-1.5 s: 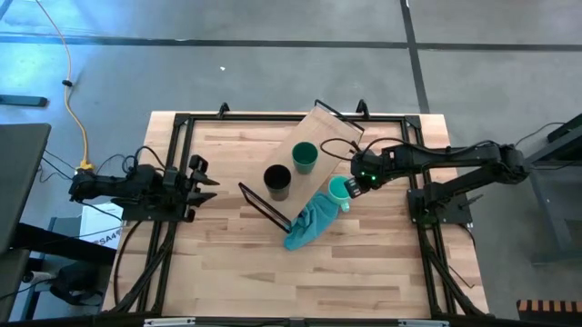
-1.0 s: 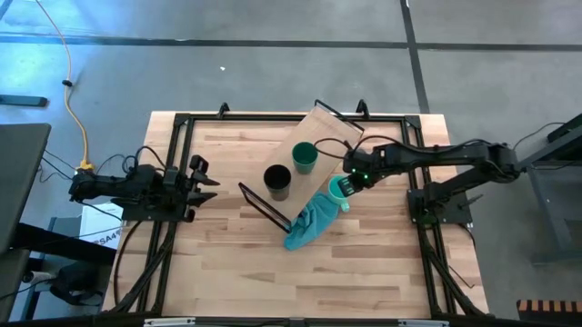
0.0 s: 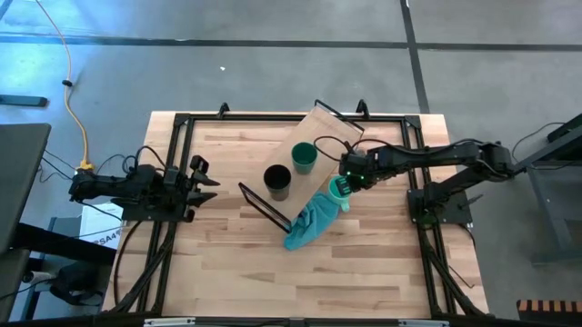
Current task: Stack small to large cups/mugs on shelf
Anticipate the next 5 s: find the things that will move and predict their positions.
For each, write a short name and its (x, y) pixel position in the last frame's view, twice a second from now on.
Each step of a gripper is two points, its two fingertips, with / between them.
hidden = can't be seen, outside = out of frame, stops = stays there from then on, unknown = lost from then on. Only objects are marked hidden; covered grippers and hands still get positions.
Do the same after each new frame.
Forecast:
mint green mug: (339, 192) (340, 192) (340, 192) (341, 192) (344, 192) (349, 193) (354, 193) (355, 193) (356, 193) (362, 191) (369, 188)
robot's right gripper: (350, 186)/(355, 185) (351, 186)/(355, 185) (351, 186)/(356, 185) (354, 187)/(358, 186) (356, 187)/(361, 186) (362, 188)/(367, 187) (366, 187)/(371, 186) (365, 191)/(370, 189) (366, 187)/(368, 186) (372, 185)/(372, 185) (379, 183)/(379, 183)

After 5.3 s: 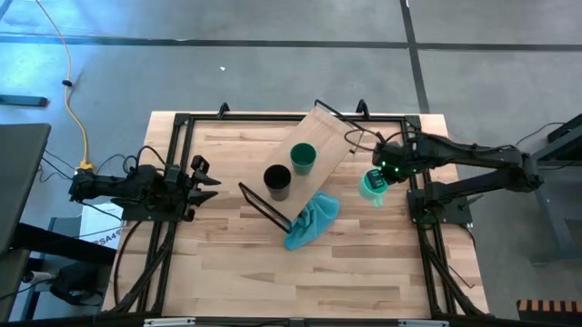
mint green mug: (373, 186) (374, 162) (368, 138) (359, 131) (347, 131) (340, 129) (335, 128) (331, 126) (328, 129) stops
robot's right gripper: (384, 179)/(384, 179) (388, 154)/(388, 154) (381, 126)/(381, 126) (367, 120)/(367, 120) (352, 119)/(352, 119) (345, 117)/(345, 117) (340, 116)/(340, 116) (333, 114)/(333, 114) (329, 118)/(329, 118) stops

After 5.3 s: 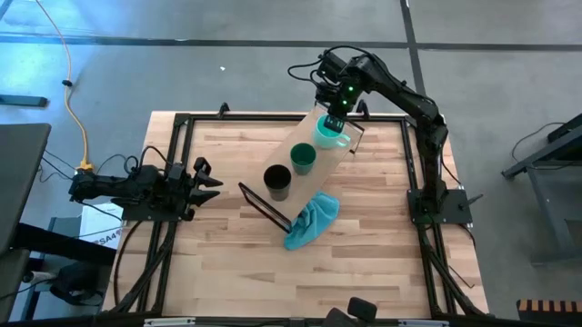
robot's right gripper: (331, 121)/(331, 121) (330, 121)/(330, 121) (329, 122)/(329, 122) (330, 122)/(330, 122) (330, 122)/(330, 122) (330, 123)/(330, 123) (330, 123)/(330, 123) (329, 126)/(330, 122) (327, 127)/(329, 124) (325, 120)/(327, 117) (334, 110)/(336, 106)

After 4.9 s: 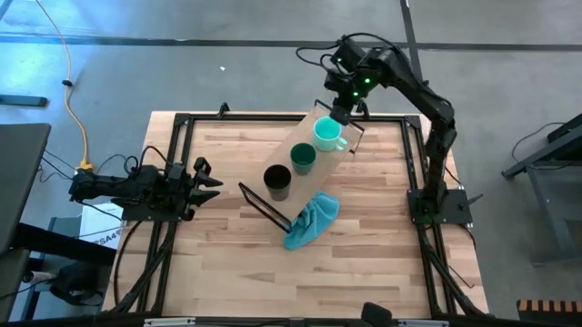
robot's right gripper: (332, 113)/(334, 109) (343, 97)/(345, 92) (370, 88)/(371, 83) (390, 103)/(391, 97) (404, 105)/(405, 99) (412, 109)/(414, 103) (417, 110)/(419, 106) (398, 125)/(399, 122) (390, 138)/(391, 135) (380, 155)/(380, 151) (376, 177)/(375, 173)

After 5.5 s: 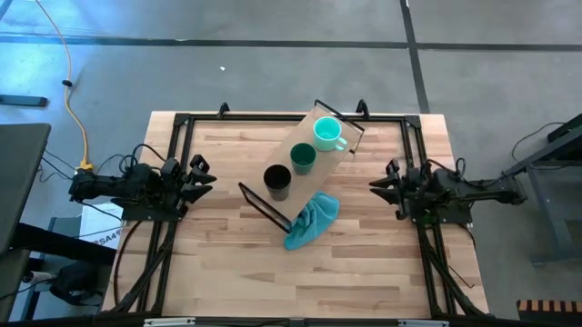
robot's left gripper: (216, 180)/(213, 187) (217, 180)/(213, 187) (219, 192)/(215, 201) (226, 189)/(224, 198) (229, 188)/(228, 197) stops

